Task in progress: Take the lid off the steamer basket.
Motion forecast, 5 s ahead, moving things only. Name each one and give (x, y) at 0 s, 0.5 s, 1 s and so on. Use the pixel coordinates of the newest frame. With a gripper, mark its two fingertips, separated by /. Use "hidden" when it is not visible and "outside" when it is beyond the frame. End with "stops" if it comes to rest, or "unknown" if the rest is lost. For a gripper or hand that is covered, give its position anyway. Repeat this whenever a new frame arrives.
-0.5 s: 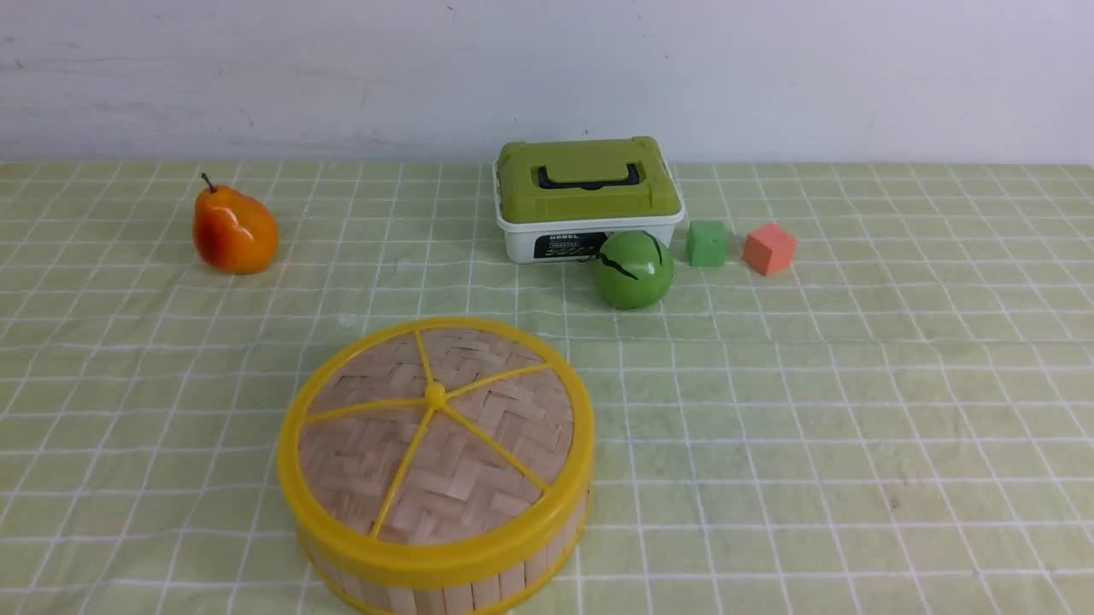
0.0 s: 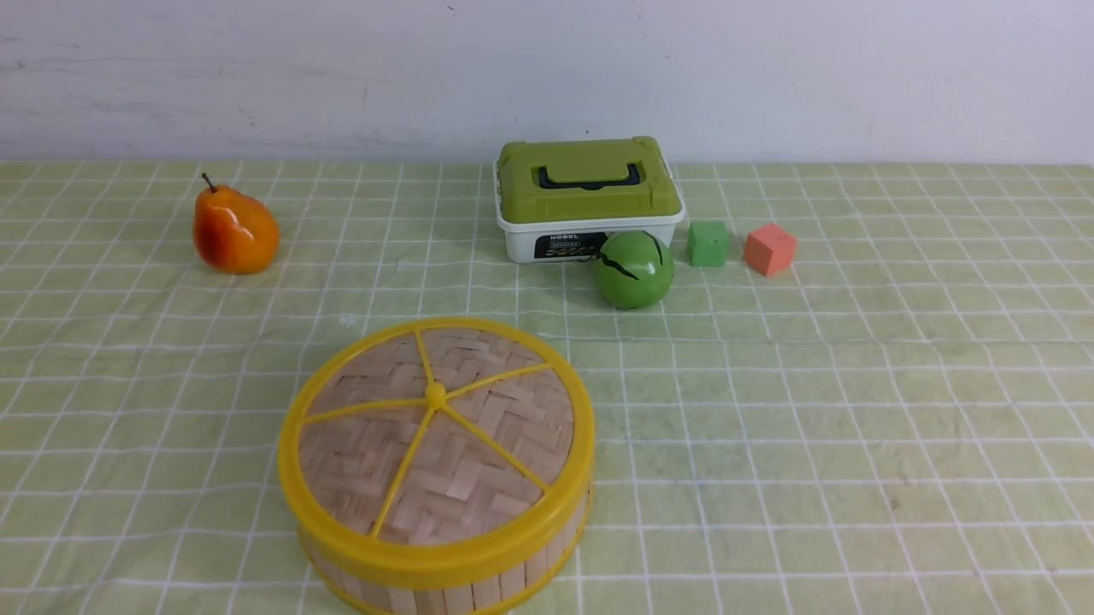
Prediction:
robot's right gripper: outside outside outside outside outside outside outside (725, 258)/(729, 255) (384, 366)/(443, 326) (391, 425)/(434, 395) (405, 405)/(416, 398)

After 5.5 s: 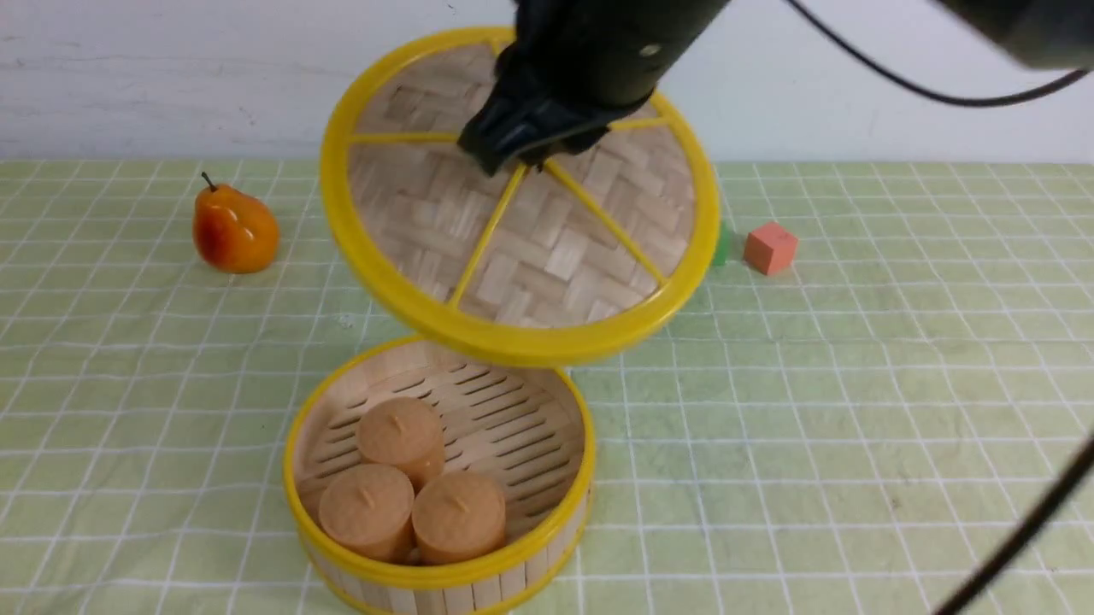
yellow-rimmed woven steamer lid: (520, 195) (880, 398) (793, 461) (793, 473) stops
robot's right gripper: (493, 145)/(506, 136) (839, 335)/(853, 331) (773, 408)/(787, 406) (800, 314)/(857, 304) outside outside outside outside outside stops

